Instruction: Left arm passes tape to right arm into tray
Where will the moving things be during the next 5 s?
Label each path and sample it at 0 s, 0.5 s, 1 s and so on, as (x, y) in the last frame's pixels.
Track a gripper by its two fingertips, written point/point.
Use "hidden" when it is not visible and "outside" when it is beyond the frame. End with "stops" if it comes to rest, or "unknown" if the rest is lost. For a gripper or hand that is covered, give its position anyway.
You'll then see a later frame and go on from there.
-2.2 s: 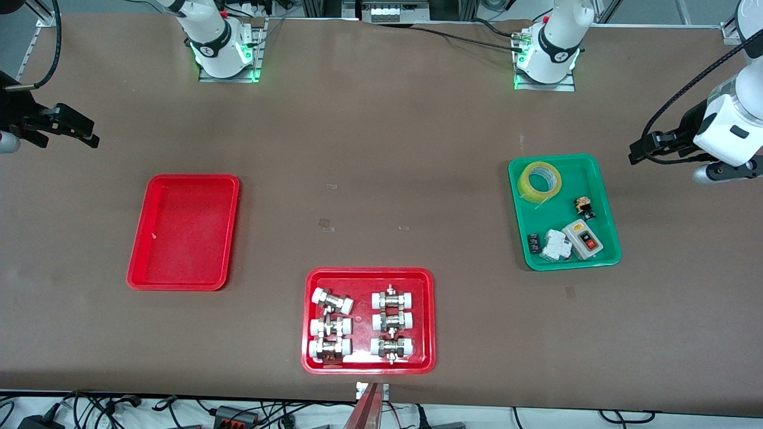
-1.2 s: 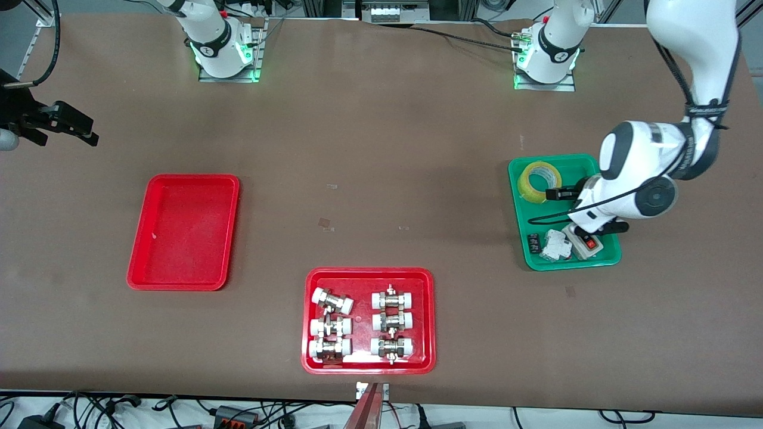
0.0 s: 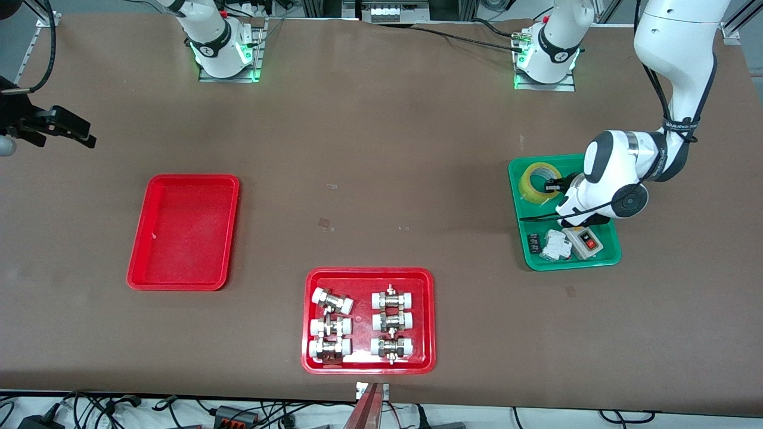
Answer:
yellow tape roll: (540, 182) (528, 191) (490, 197) (409, 203) (354, 226) (340, 237) (336, 240) stops
robot's left gripper: (551, 182)/(561, 180) (550, 187)/(556, 186) (510, 195)/(517, 195) (419, 198)/(426, 196) (360, 218)/(365, 213) (345, 226)/(349, 221) stops
robot's right gripper: (46, 142)/(92, 143) (47, 148)/(92, 149) (57, 145)/(101, 147) (143, 159)/(177, 154) (225, 203)/(248, 193) (268, 230)/(285, 213) (296, 243)/(309, 230) (304, 250)/(317, 235) (307, 249)/(320, 234) (314, 246)/(326, 231) (315, 247)/(327, 233)

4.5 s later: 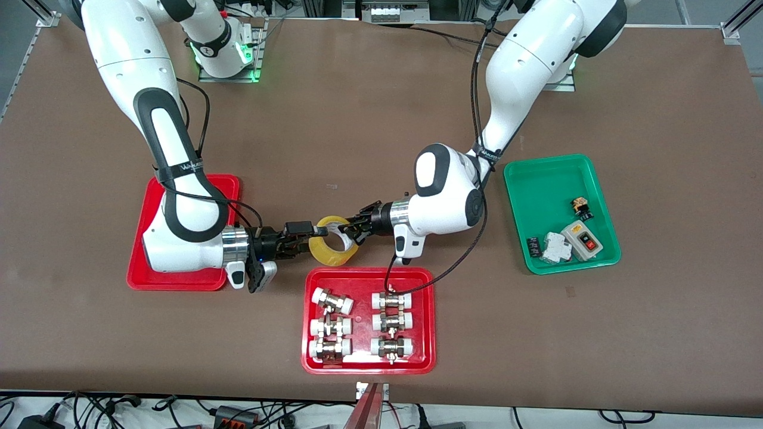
yellow tape roll: (333, 241) (333, 241) (333, 241) (333, 241) (329, 242) (320, 245) (224, 238) (197, 230) (197, 230) (195, 233) (190, 236)
robot's left gripper: (340, 229)/(344, 224) (340, 229)/(344, 224) (340, 229)/(344, 224) (340, 230)/(344, 224) (359, 257)/(377, 242) (490, 254)/(521, 239) (594, 218)/(638, 210) (617, 197)/(663, 189) (611, 169)/(656, 167) stops
robot's right gripper: (314, 246)/(326, 231) (315, 247)/(327, 233) (318, 245)/(326, 236) (318, 246)/(326, 236) (318, 245)/(325, 236) (307, 249)/(315, 239) (197, 248)/(204, 242) (179, 230)/(184, 226) (183, 233)/(188, 228) (180, 235)/(185, 230) (170, 241)/(181, 232)

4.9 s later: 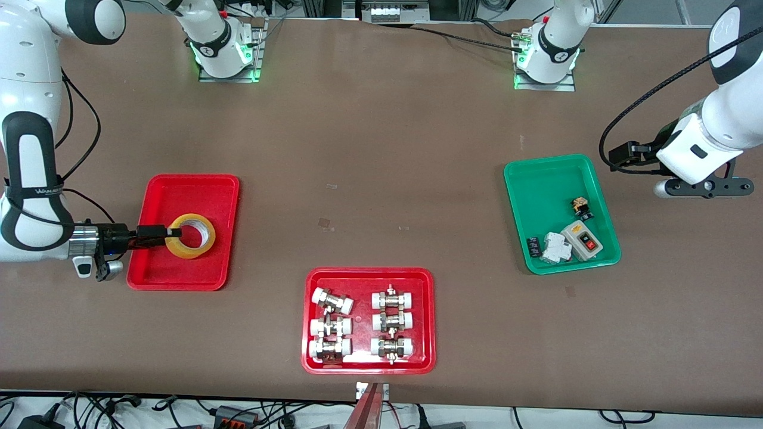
robot's right gripper: (170, 240)/(181, 232) (170, 241)/(182, 233) (167, 247)/(180, 236) (166, 250)/(182, 237) (138, 256)/(160, 238) (109, 238)/(143, 223) (117, 208)/(157, 204) (48, 188)/(96, 187) (27, 197)/(77, 198) (40, 173)/(88, 174) (50, 159)/(97, 160)

